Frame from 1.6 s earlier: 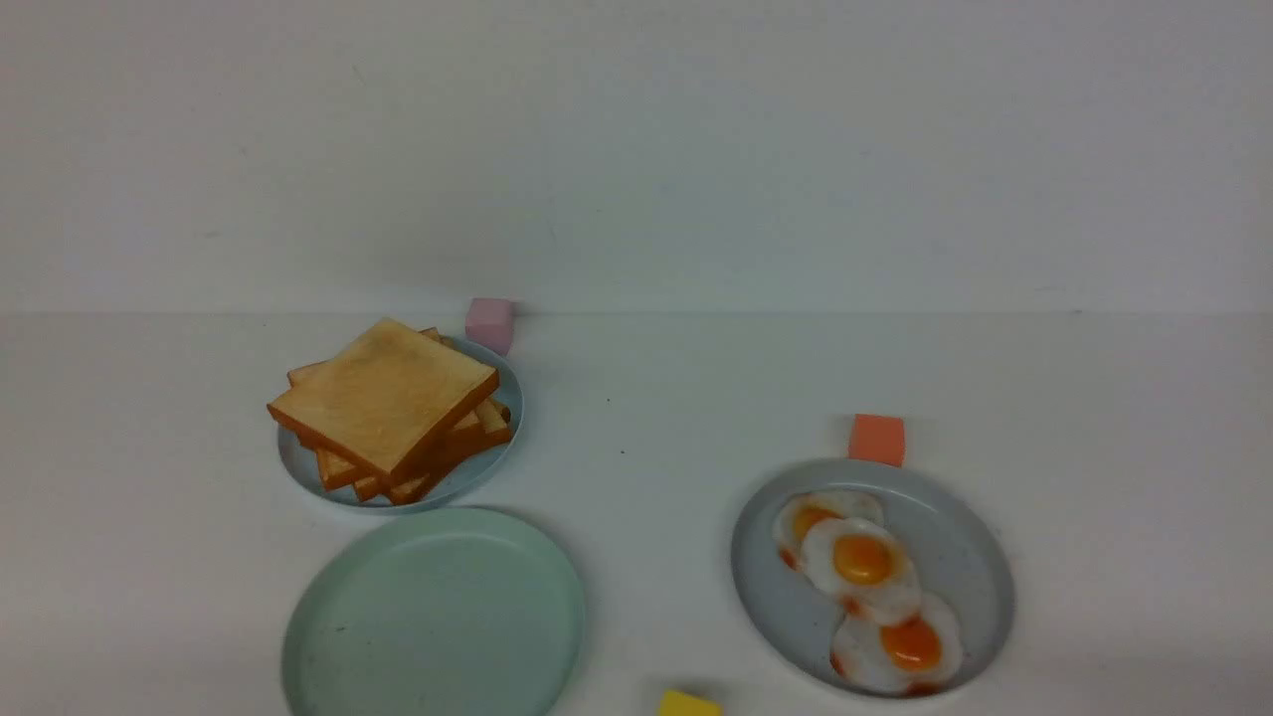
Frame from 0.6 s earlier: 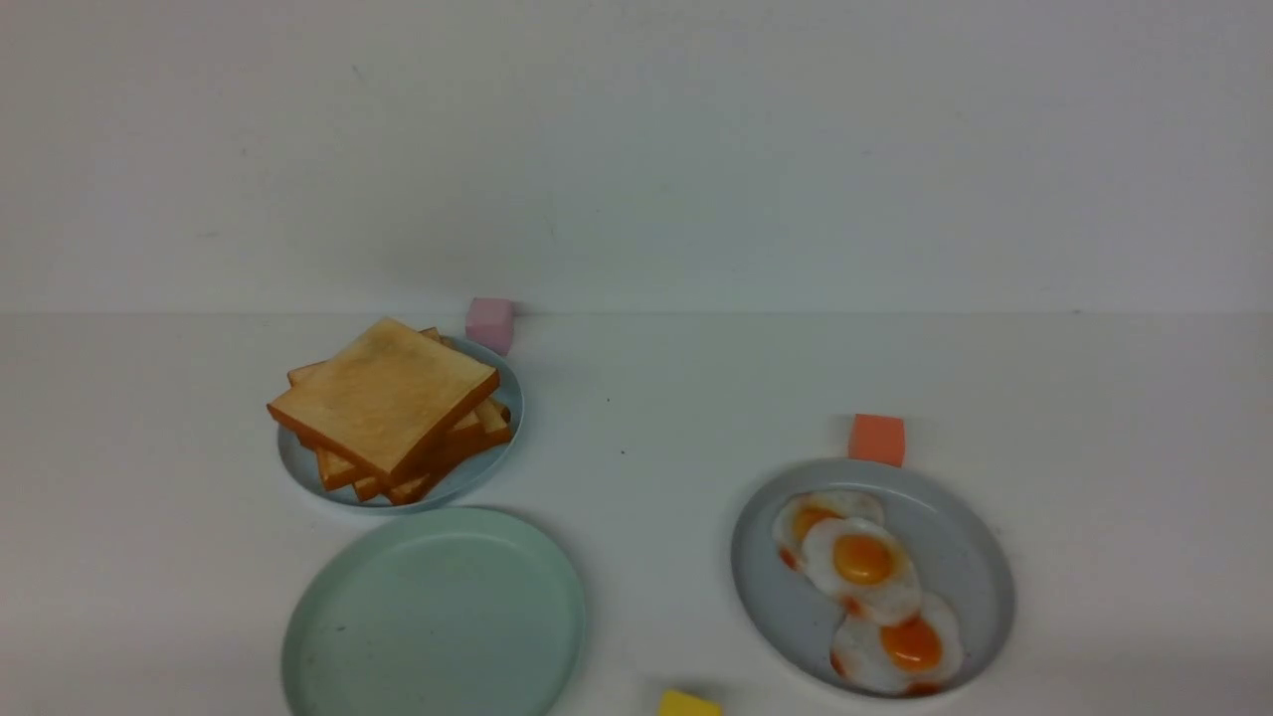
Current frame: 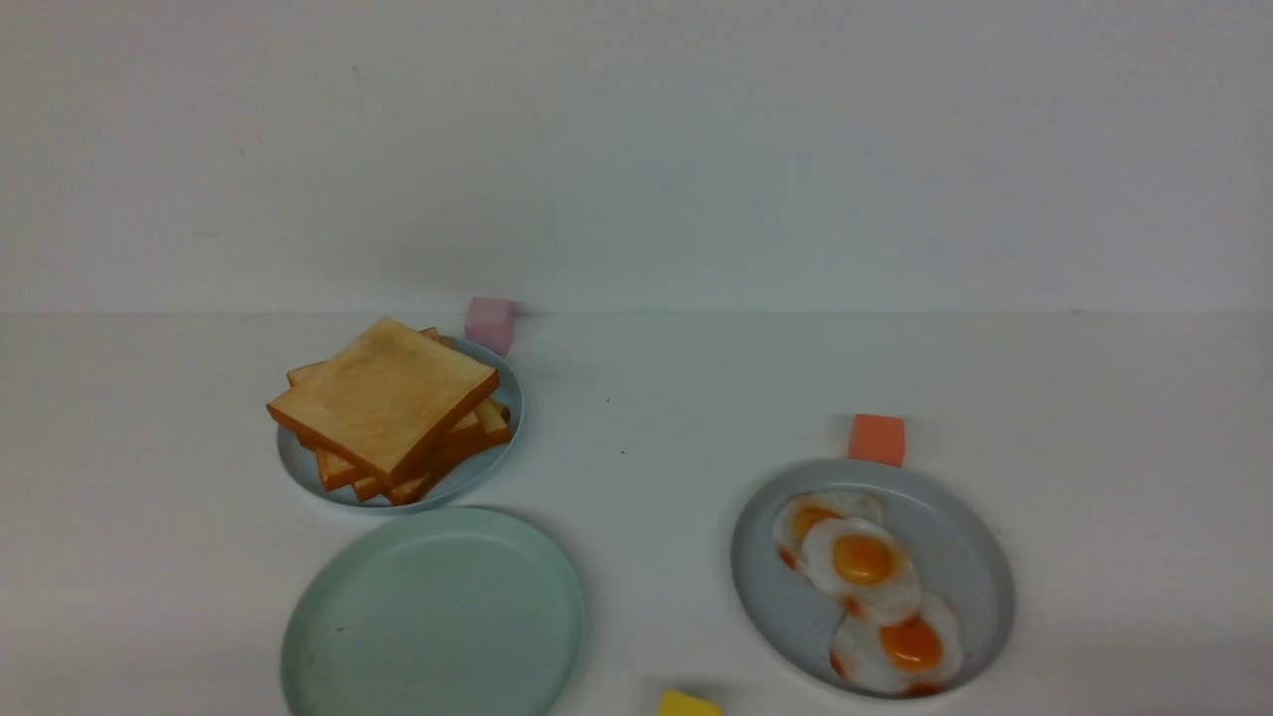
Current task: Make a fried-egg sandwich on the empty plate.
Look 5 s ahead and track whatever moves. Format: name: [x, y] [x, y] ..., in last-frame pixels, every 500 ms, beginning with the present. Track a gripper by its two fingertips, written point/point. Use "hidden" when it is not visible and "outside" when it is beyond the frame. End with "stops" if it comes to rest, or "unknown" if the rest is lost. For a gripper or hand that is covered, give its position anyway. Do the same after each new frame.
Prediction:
toast slice: [384, 400] [384, 400] [384, 400] [384, 400] [384, 400] [384, 400] [384, 400] [378, 391] [372, 381] [396, 483] [436, 640]
robot's left gripper: outside outside outside outside [21, 392]/[73, 370] [221, 404]/[261, 388] [242, 395]/[273, 365] [274, 434]/[317, 386] [287, 402]/[299, 388] [342, 436]/[353, 437] [389, 544]/[399, 552]
robot's right gripper: outside outside outside outside [1144, 445]/[1192, 447] [1031, 555]/[1076, 547] [1049, 596]/[1095, 586] [1046, 587]/[1092, 577] [1044, 583]/[1090, 574] [1041, 572]/[1087, 562] [1053, 589]/[1099, 578]

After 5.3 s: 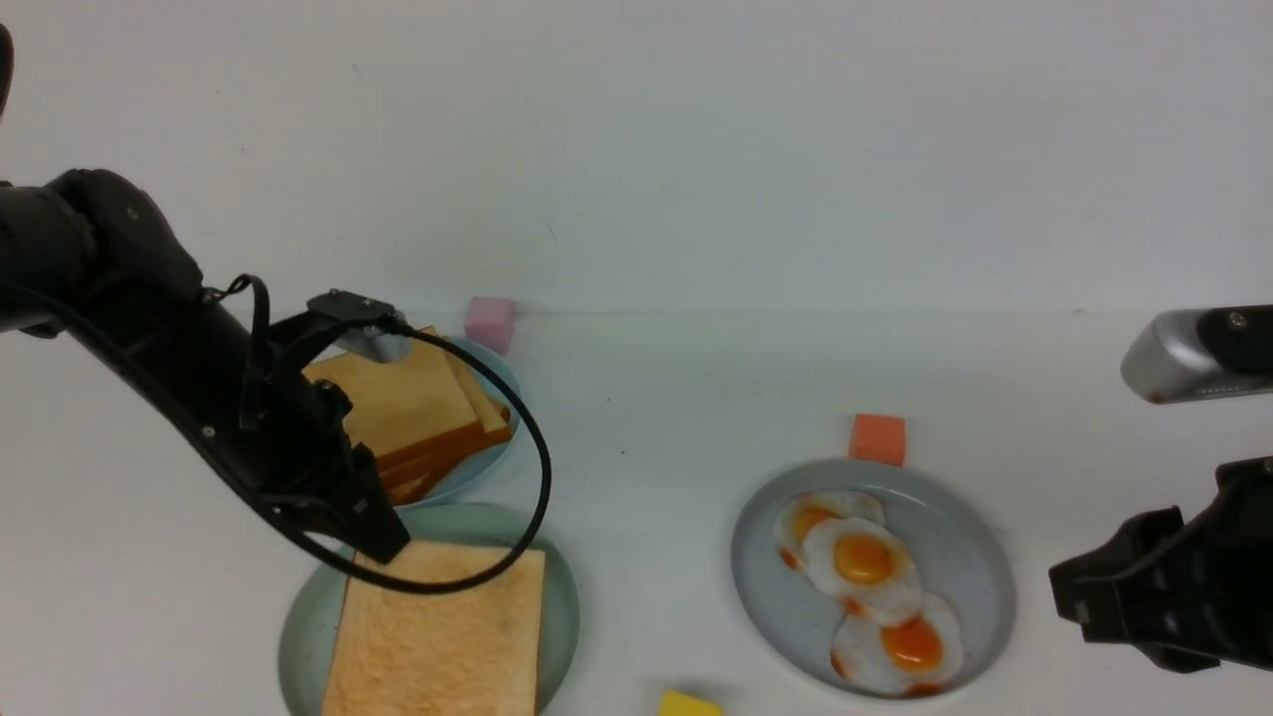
robot's left gripper: [388, 540]/[397, 548] [373, 504]/[383, 511] [361, 482]/[397, 507] [310, 392]/[355, 421] [60, 320]/[82, 345] [311, 684]/[313, 689] outside outside outside outside outside
robot's right gripper: [1054, 591]/[1100, 580] [1055, 593]/[1101, 582] [1049, 595]/[1098, 583] [986, 588]/[1043, 575] [906, 467]/[959, 460] [973, 518]/[1026, 519] [882, 531]/[920, 523] [900, 522]/[931, 512] stops

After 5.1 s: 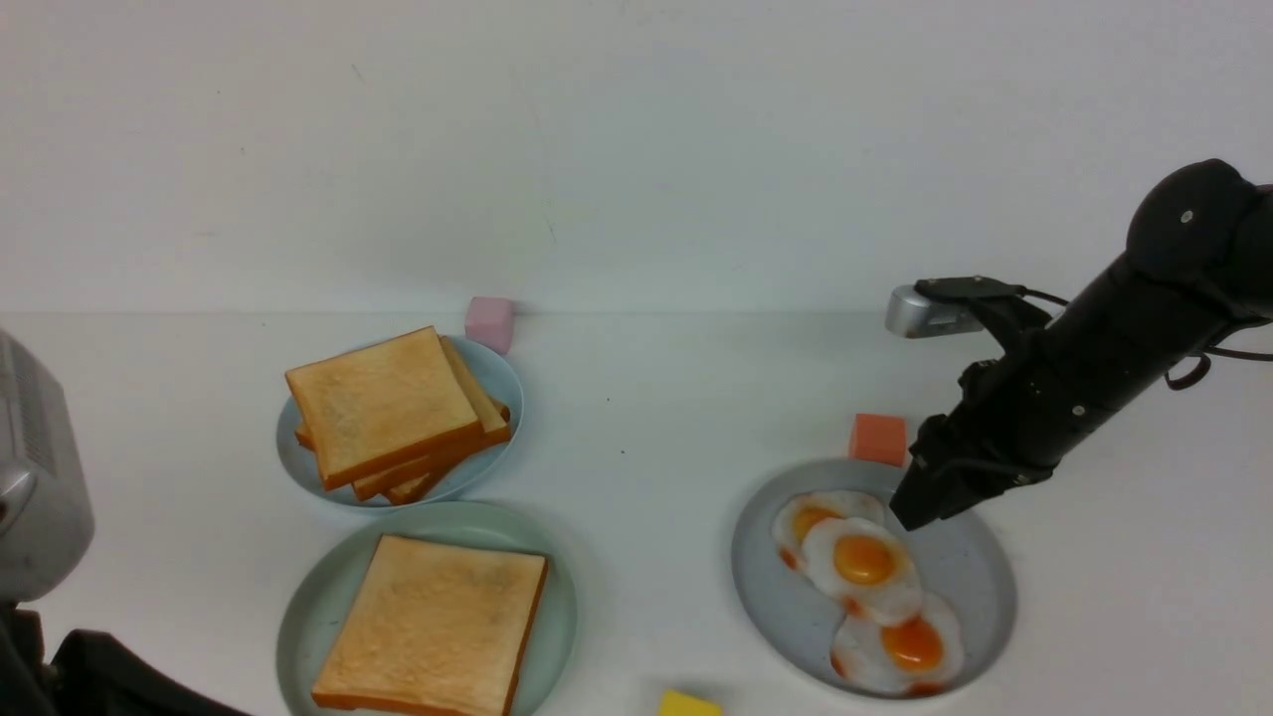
fried egg: [861, 569] [861, 569] [861, 569] [861, 569] [858, 570] [848, 575] [805, 535] [610, 518] [433, 598] stops
robot's left gripper: outside outside [301, 714]/[301, 714] [304, 698]/[304, 698] [304, 696]/[305, 697] [303, 695]/[306, 699] [291, 692]/[295, 699] [209, 681]/[216, 690] [144, 684]/[152, 693] [181, 672]/[190, 677] [251, 474]/[251, 474]
robot's right gripper: [898, 518]/[929, 507] [898, 518]/[928, 506] [883, 508]/[914, 500] [878, 555]/[911, 550] [873, 557]/[905, 554] [877, 565]/[883, 564] [906, 515]/[910, 514] [574, 492]/[579, 489] [464, 564]/[476, 558] [532, 405]/[577, 372] [703, 391]/[736, 363]

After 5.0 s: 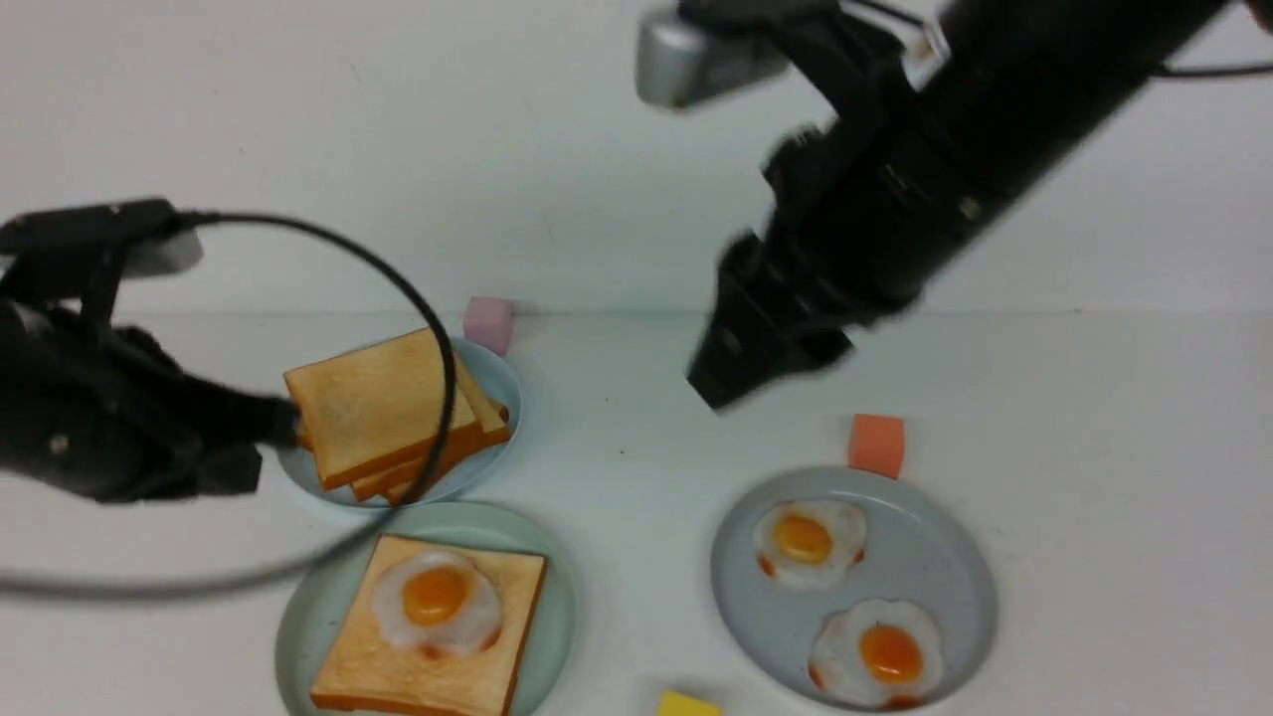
toast slice: [384, 406] [384, 406] [384, 406] [384, 406] [436, 458] [442, 545] [422, 588] stops
robot's left gripper: [251, 474]/[251, 474] [280, 424]/[291, 413] [293, 464]/[324, 429] [324, 451]/[331, 444] [353, 415]/[354, 414] [355, 603]/[356, 603] [332, 612]/[335, 611] [295, 616]/[340, 601] [233, 515]/[290, 494] [33, 690]/[33, 690] outside
robot's right gripper: [703, 391]/[736, 363] [761, 546]/[789, 509] [750, 540]/[779, 504] [762, 567]/[790, 530] [776, 595]/[802, 557] [780, 600]/[805, 561] [783, 608]/[808, 569] [779, 614]/[805, 578] [782, 537]/[788, 532] [763, 378]/[763, 378] [1014, 467]/[1014, 467]

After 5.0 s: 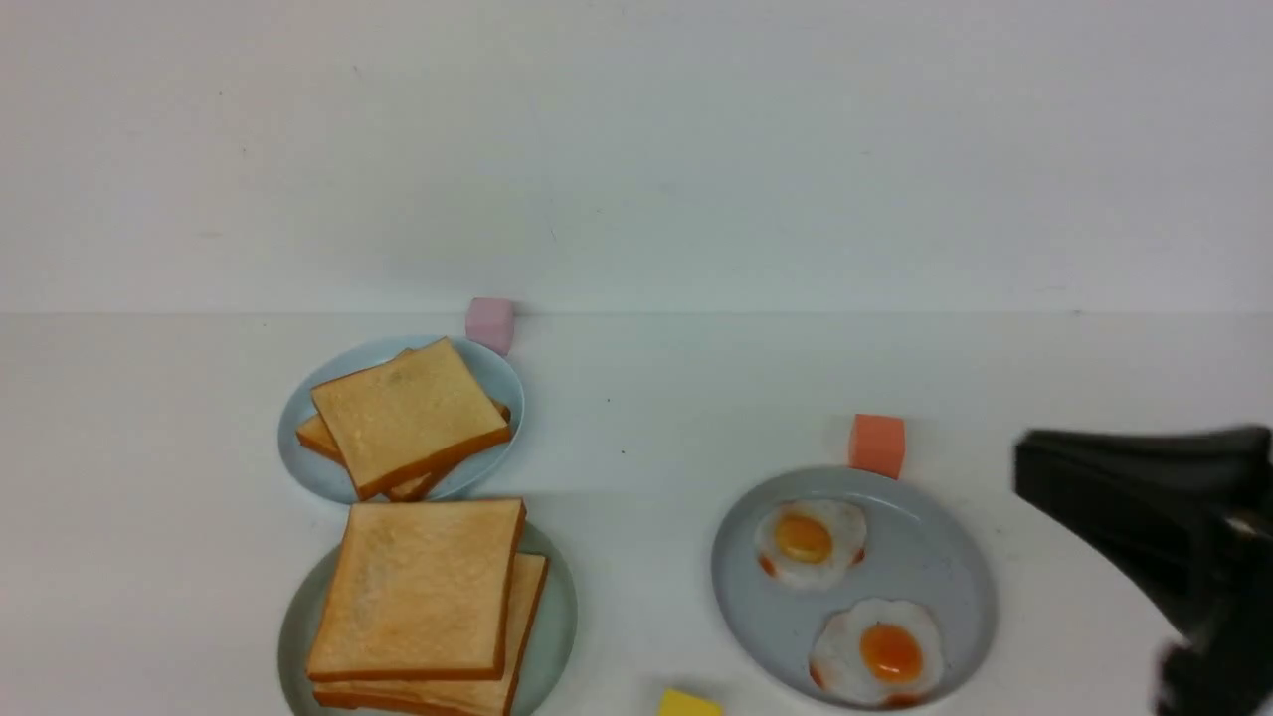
robot's right gripper: [1014, 467]/[1014, 467] [1204, 670]/[1206, 667] outside outside outside outside outside outside outside outside outside

